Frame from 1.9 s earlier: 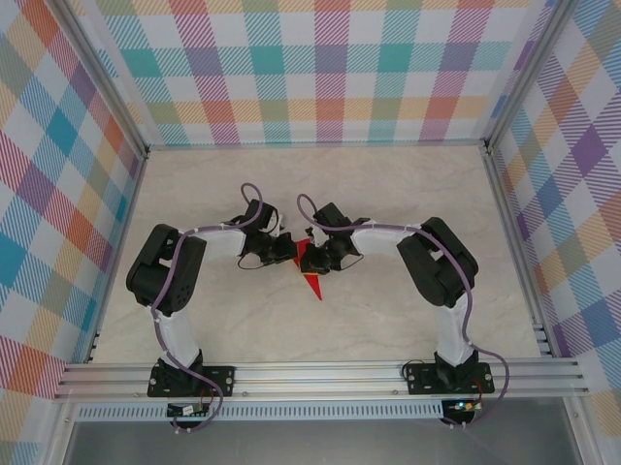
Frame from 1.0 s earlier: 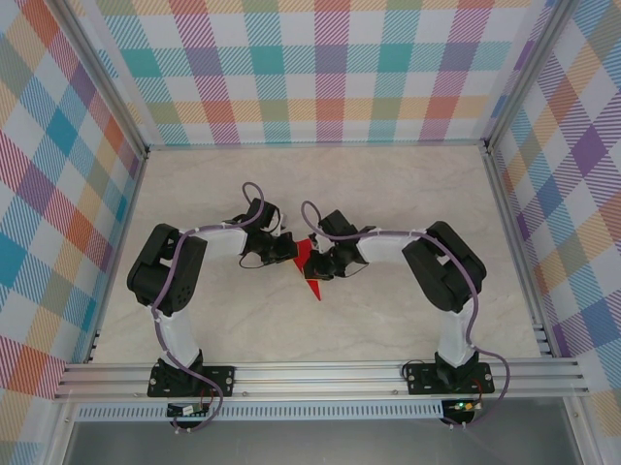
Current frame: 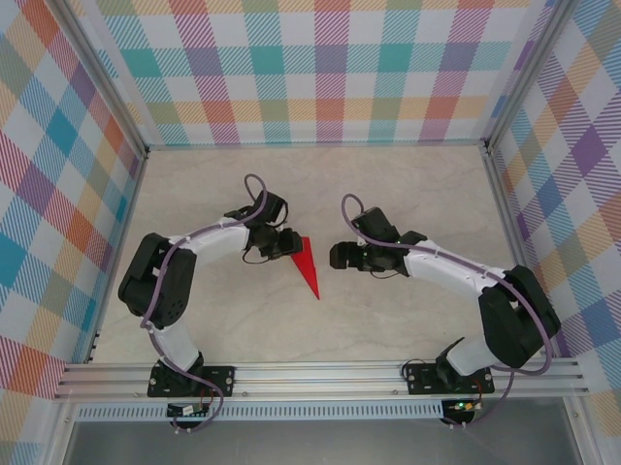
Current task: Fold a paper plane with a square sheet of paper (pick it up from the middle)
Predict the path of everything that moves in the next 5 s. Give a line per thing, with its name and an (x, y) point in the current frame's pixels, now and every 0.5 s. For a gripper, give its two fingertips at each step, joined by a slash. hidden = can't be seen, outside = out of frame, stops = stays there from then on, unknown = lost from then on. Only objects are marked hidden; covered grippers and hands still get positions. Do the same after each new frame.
red paper plane: (305, 263) (305, 263) (305, 263) (305, 260) (312, 258) (323, 258) (322, 261) (320, 263) stops
robot's left gripper: (290, 253)/(300, 250) (292, 254)/(312, 252) (293, 259)/(306, 258) (290, 260)/(291, 260) (306, 241)/(306, 241) (316, 252)/(316, 252) (308, 261)/(308, 261) stops
robot's right gripper: (335, 260)/(359, 261) (351, 258)/(383, 263) (353, 255)/(385, 261) (353, 257)/(385, 263) (346, 247)/(374, 257) (335, 256)/(353, 263) (315, 261)/(330, 266) (311, 263)/(327, 267) (315, 269)/(333, 273) (309, 276)/(329, 277) (314, 276)/(330, 276)

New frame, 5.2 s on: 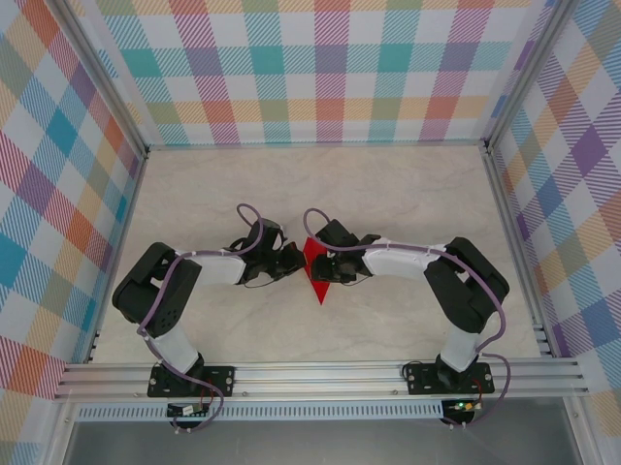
red paper plane: (317, 265) (317, 266) (317, 267) (319, 266) (322, 263) (323, 261) (321, 260) (322, 253) (324, 240) (327, 227) (328, 225)
robot's left gripper: (305, 262)/(305, 262) (305, 264)/(305, 264) (305, 264)/(305, 264) (305, 264)/(305, 264) (285, 260)/(298, 253) (256, 267)/(278, 256) (252, 268)/(277, 255) (242, 273)/(272, 259) (236, 274)/(266, 260) (236, 273)/(266, 259) (230, 254)/(261, 241)
robot's right gripper: (316, 275)/(329, 276) (318, 273)/(325, 274) (313, 276)/(321, 277) (314, 278)/(321, 279) (323, 273)/(324, 273) (322, 272)/(325, 272) (320, 272)/(324, 272) (324, 264)/(325, 264) (329, 235)/(332, 235) (327, 237)/(332, 237) (320, 203)/(348, 205)

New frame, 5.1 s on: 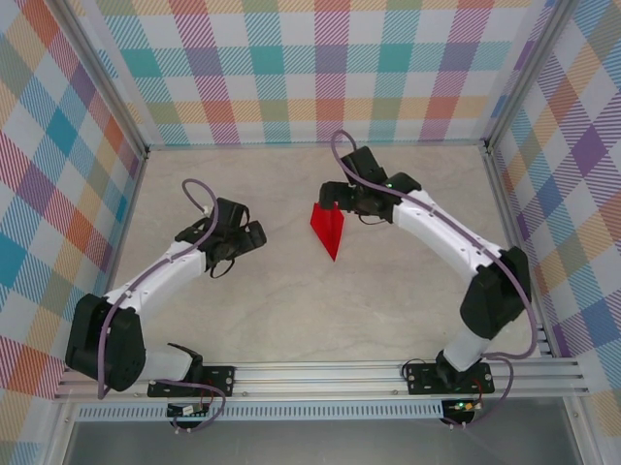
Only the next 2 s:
robot's left gripper: (224, 248)/(256, 235) (175, 236)/(209, 221) (180, 245)/(214, 236) (192, 237)/(224, 232) (196, 231)/(228, 228)
robot's right gripper: (328, 198)/(363, 201) (417, 215)/(453, 225) (423, 230)/(458, 236) (414, 223)/(447, 225) (413, 224)/(446, 226)

